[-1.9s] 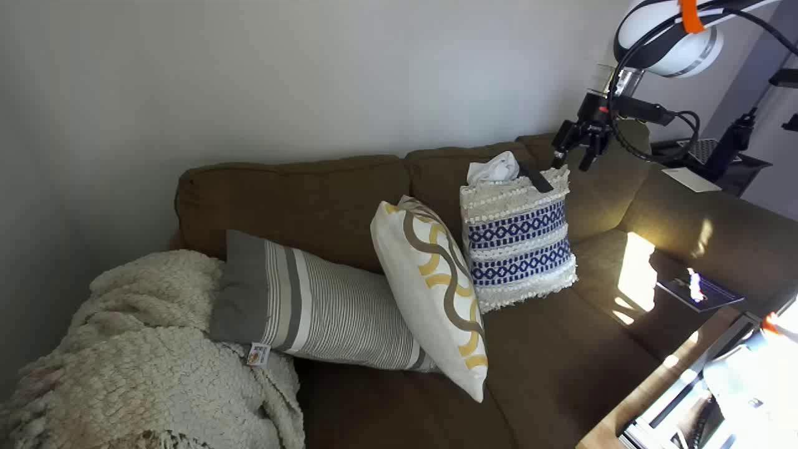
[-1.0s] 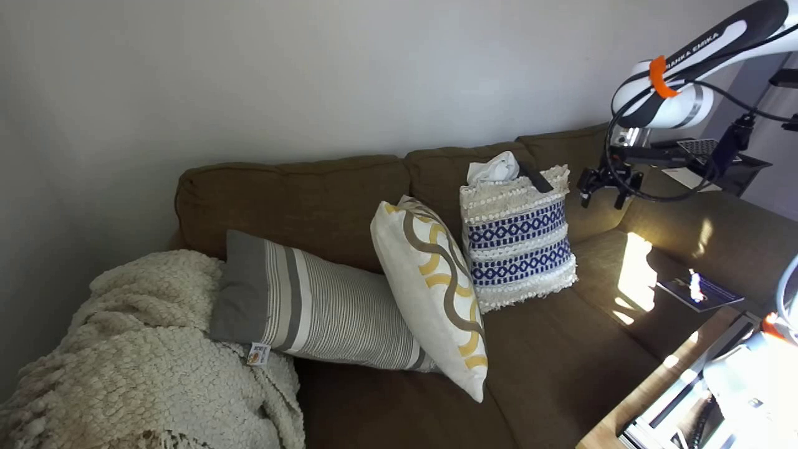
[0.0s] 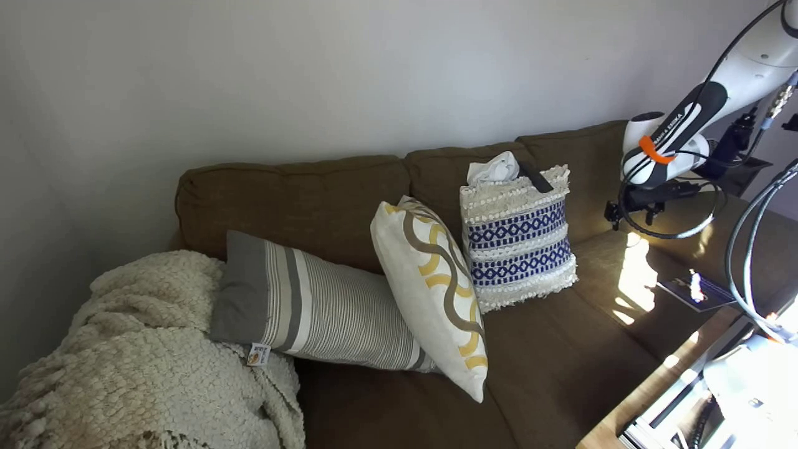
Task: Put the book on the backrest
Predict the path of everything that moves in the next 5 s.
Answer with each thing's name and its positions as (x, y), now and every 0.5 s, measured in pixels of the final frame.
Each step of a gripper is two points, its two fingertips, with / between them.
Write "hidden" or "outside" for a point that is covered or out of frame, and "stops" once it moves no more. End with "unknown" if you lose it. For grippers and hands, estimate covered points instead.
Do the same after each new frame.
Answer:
gripper: (646, 224)/(616, 229) (662, 254)/(637, 264) (682, 251)/(657, 265) (672, 253)/(649, 267) (682, 281)/(664, 295) (695, 280)/(676, 293) (689, 274)/(669, 288) (691, 277)/(672, 293) (701, 288)/(682, 304) (723, 289)/(702, 305) (701, 285)/(681, 300)

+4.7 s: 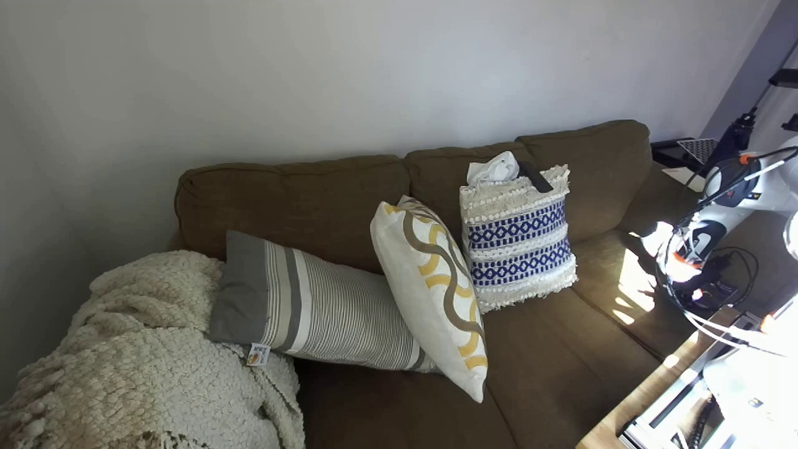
dark blue book: (700, 292) (700, 292) (700, 292) (700, 292) (700, 292) (698, 291) (690, 284) (670, 268) (625, 229) (619, 216) (614, 203)
gripper: (717, 289)/(696, 305) (700, 282)/(682, 298) (700, 277)/(684, 296) (698, 281)/(683, 300) (715, 291)/(701, 305) (717, 301)/(712, 305) (705, 287)/(703, 288) (672, 262)/(669, 263) (639, 221)/(637, 222) (635, 217)/(633, 218) (635, 184)/(632, 185)

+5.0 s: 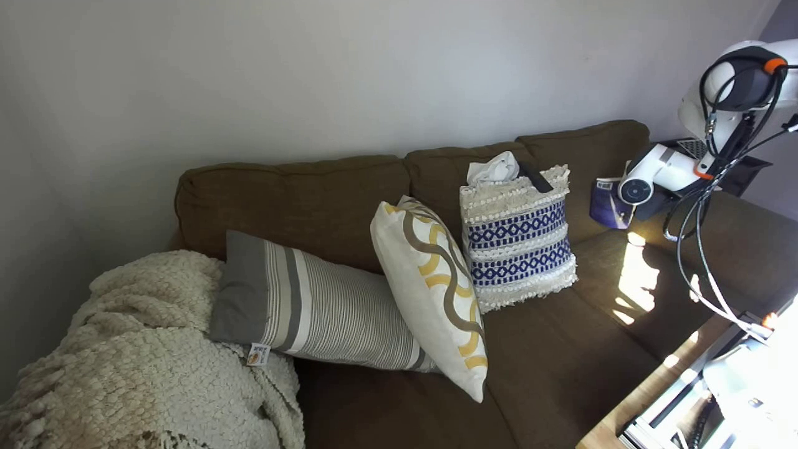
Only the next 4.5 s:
dark blue book: (614, 203) (582, 160) (550, 117) (522, 83) (502, 89) (467, 98) (460, 123) (470, 129) (468, 139) (461, 154)
gripper: (635, 184)/(632, 185) (659, 118)/(656, 120) (601, 75)/(598, 77) (554, 69)/(551, 71) (535, 74)/(532, 76) (504, 82)/(502, 84) (492, 120)/(489, 122) (504, 116)/(502, 117) (492, 109)/(485, 114) (471, 68)/(448, 84)

